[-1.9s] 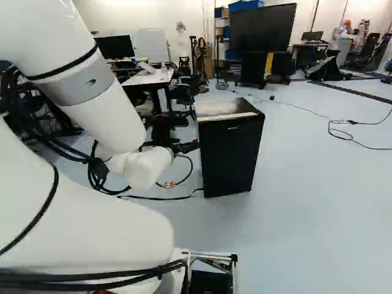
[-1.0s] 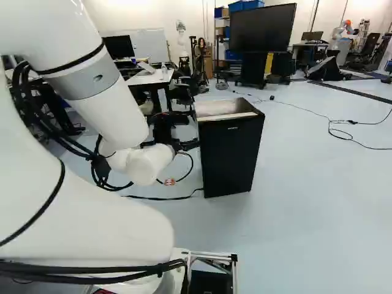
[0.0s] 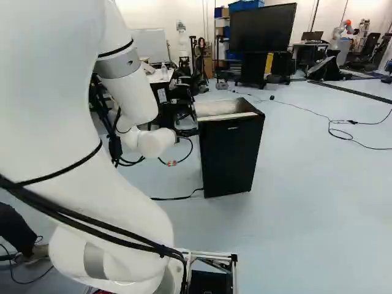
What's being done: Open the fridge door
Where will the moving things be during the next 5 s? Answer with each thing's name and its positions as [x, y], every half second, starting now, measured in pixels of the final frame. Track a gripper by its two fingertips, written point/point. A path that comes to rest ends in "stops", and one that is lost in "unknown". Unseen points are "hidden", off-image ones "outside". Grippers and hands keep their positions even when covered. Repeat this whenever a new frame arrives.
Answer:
robot's right gripper: [171, 129]/[195, 130] [171, 125]/[193, 126] [171, 122]/[193, 125] [171, 121]/[192, 126] [176, 120]/[194, 128] [183, 123]/[199, 133] [185, 129]/[200, 140] [185, 130]/[201, 141] [186, 130]/[201, 141] [189, 129]/[204, 140] [192, 128]/[207, 139]

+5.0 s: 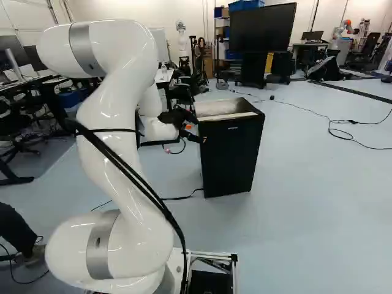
black mini fridge door: [230, 155] [230, 155] [230, 155] [232, 155] [235, 160] [239, 166] [245, 171] [249, 173] [250, 173] [254, 175] [260, 176]
robot's right gripper: [192, 128]/[207, 139] [196, 128]/[210, 139] [198, 128]/[212, 139] [201, 128]/[215, 140] [207, 135]/[220, 150] [212, 149]/[220, 167] [214, 160]/[217, 182] [225, 158]/[228, 182] [243, 159]/[244, 185] [258, 162]/[257, 189] [278, 164]/[274, 194]

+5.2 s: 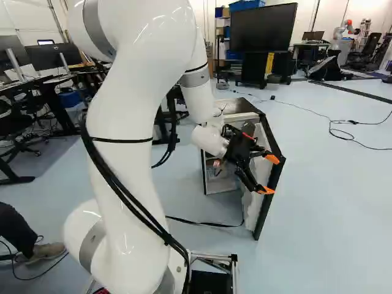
black mini fridge door: [262, 176] [262, 176] [262, 176] [264, 176] [268, 176] [274, 176] [281, 175] stops
robot's right gripper: [279, 165]/[274, 194] [267, 165]/[266, 195] [260, 155]/[263, 182] [271, 151]/[273, 178] [279, 152]/[279, 178] [291, 151]/[289, 177] [302, 150]/[299, 176] [294, 150]/[294, 177] [281, 146]/[287, 171] [265, 142]/[277, 164] [248, 138]/[264, 157]

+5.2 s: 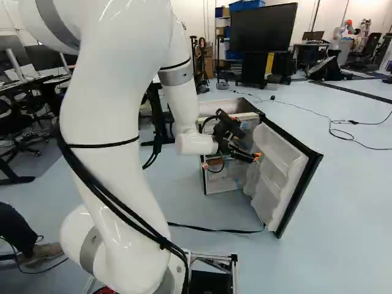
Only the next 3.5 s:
robot's right gripper: [244, 138]/[261, 156] [242, 137]/[259, 154] [233, 134]/[252, 150] [217, 131]/[239, 143] [196, 132]/[221, 139] [180, 135]/[206, 139] [171, 139]/[198, 140] [169, 140]/[196, 141]

